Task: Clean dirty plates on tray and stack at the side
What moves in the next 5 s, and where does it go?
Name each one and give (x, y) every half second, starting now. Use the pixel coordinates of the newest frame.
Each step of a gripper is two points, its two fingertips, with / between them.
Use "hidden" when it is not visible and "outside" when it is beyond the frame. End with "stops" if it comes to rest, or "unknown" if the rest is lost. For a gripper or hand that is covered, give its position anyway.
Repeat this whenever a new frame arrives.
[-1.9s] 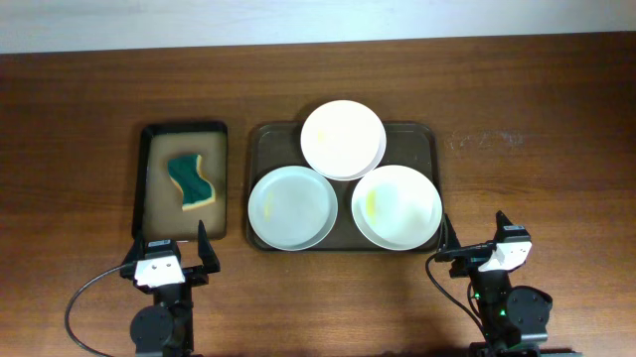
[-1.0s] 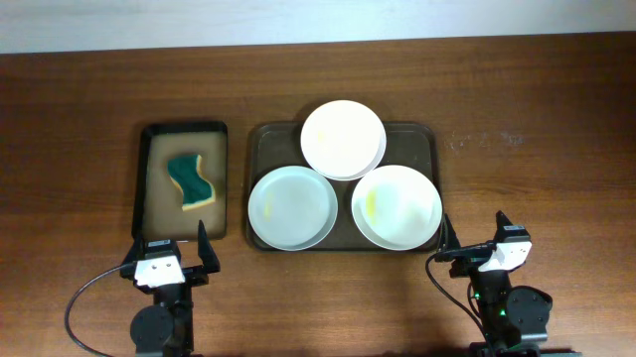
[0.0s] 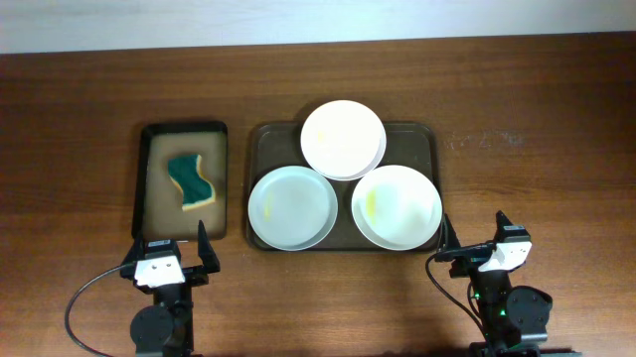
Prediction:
robot's left gripper: (143, 232)/(198, 222) (143, 232)/(198, 222) (143, 232)/(198, 222) (224, 222)/(272, 265) (195, 173)/(252, 209) (182, 132)/(234, 139) (150, 163)/(197, 147) (169, 186)/(211, 169) (183, 191)/(202, 184) (166, 204)/(209, 189) (188, 201)/(188, 201)

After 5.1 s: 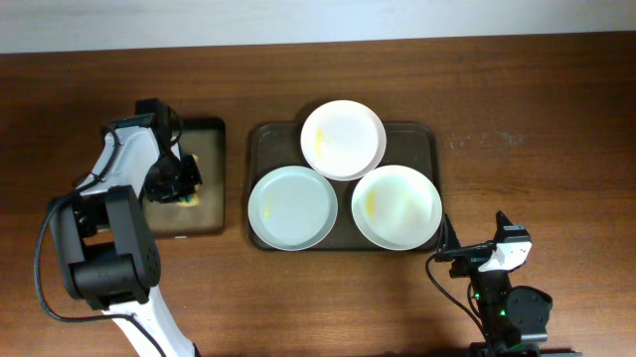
green and yellow sponge: (186, 181) (183, 178) (184, 177) (185, 178) (185, 178) (177, 166) (161, 136) (169, 146) (165, 129) (155, 112) (147, 99)
robot's left gripper: (184, 199)/(192, 196) (164, 176)/(204, 160) (178, 169)/(188, 165) (174, 198)/(199, 189) (164, 192)/(206, 176) (185, 180)/(185, 180) (166, 145)/(166, 145) (158, 129)/(158, 129) (159, 131)/(159, 131) (137, 98)/(137, 98) (146, 107)/(146, 107)

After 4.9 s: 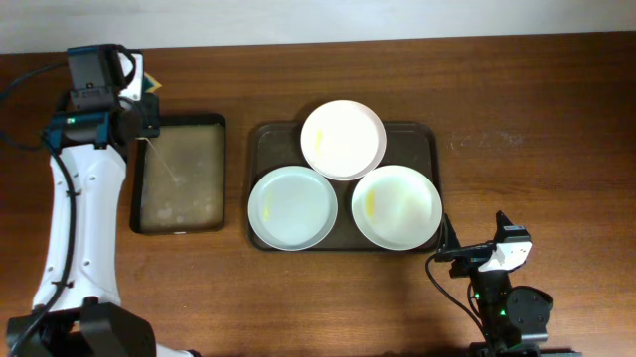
green and yellow sponge: (147, 99) hidden hidden hidden hidden hidden hidden hidden (147, 94) (169, 135) (171, 146)
robot's left gripper: (135, 109)/(135, 109) (147, 99)/(147, 99) (135, 101)/(135, 101) (135, 101)/(135, 101) (135, 101)/(135, 101) (135, 101)/(135, 101) (136, 101)/(136, 101) (140, 103)/(140, 103) (146, 123)/(146, 123) (169, 147)/(169, 147) (156, 123)/(156, 123)

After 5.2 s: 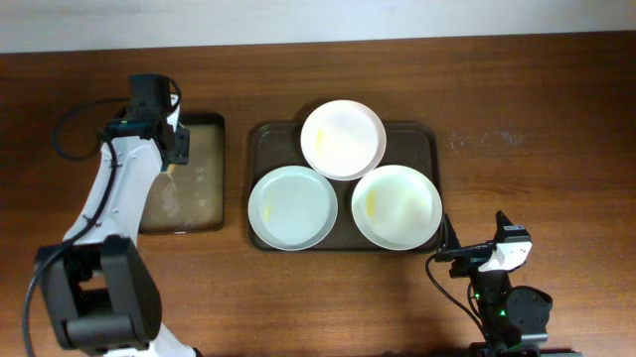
green and yellow sponge: (169, 147) (160, 96) (196, 121) (275, 190) (303, 212) (292, 208) stops
robot's left gripper: (161, 148)/(161, 148) (158, 158)/(158, 158) (186, 124)/(186, 124) (275, 196)/(275, 196) (300, 215)/(309, 213) (277, 188)/(298, 182) (235, 189)/(280, 178) (185, 217)/(232, 195) stops
robot's right gripper: (446, 215)/(497, 213) (446, 215)/(497, 213) (446, 215)/(497, 213) (446, 215)/(497, 213) (446, 215)/(497, 213) (446, 215)/(497, 213) (446, 215)/(497, 213) (411, 255)/(432, 218) (480, 203)/(540, 180) (395, 144)/(414, 141) (335, 195)/(352, 192)

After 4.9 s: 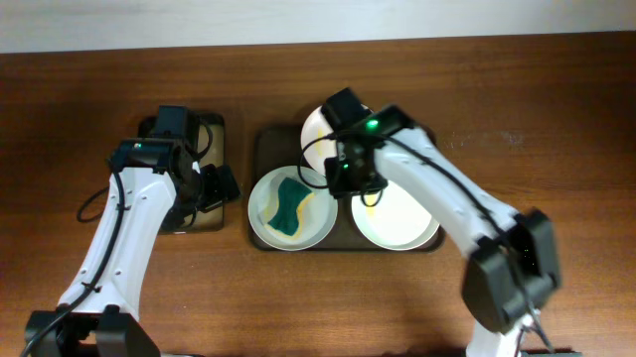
green and yellow sponge: (289, 207) (289, 207) (289, 207) (289, 207) (289, 208) (288, 209) (277, 201) (266, 193) (280, 195) (270, 195) hidden
robot's left gripper: (186, 218)/(233, 196) (186, 218)/(233, 196) (186, 218)/(233, 196) (204, 205)/(249, 187) (260, 199)/(292, 195) (275, 204)/(304, 204) (288, 204)/(288, 204) (259, 189)/(259, 189) (285, 180)/(286, 180) (263, 189)/(263, 189) (231, 162)/(231, 162)
robot's right gripper: (337, 192)/(353, 189) (327, 192)/(345, 188) (327, 195)/(341, 192) (332, 205)/(337, 204) (322, 209)/(340, 206) (334, 207)/(334, 207) stops

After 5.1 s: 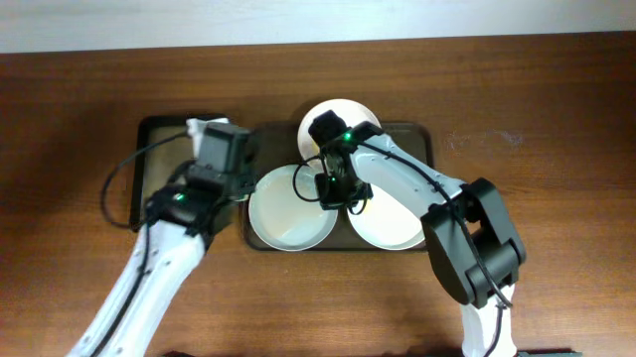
light blue plate: (293, 208) (306, 173) (312, 141) (318, 131) (345, 145) (403, 148) (461, 150) (496, 152) stops
pinkish white plate: (340, 139) (340, 139) (340, 139) (340, 139) (340, 139) (340, 139) (340, 139) (340, 139) (340, 139) (323, 152) (301, 169)
robot's left gripper: (224, 163)/(224, 163) (185, 189)/(185, 189) (184, 191)/(184, 191) (181, 191)/(181, 191) (183, 191)/(183, 191) (186, 192)/(186, 192) stops
robot's right gripper: (335, 206)/(336, 206) (340, 149)/(340, 149) (329, 122)/(329, 122) (328, 109)/(328, 109) (390, 121)/(390, 121) (548, 133)/(548, 133) (538, 158)/(549, 165) (448, 129)/(470, 138) (366, 134)/(392, 130) (366, 142)/(371, 141) (336, 167)/(338, 167)

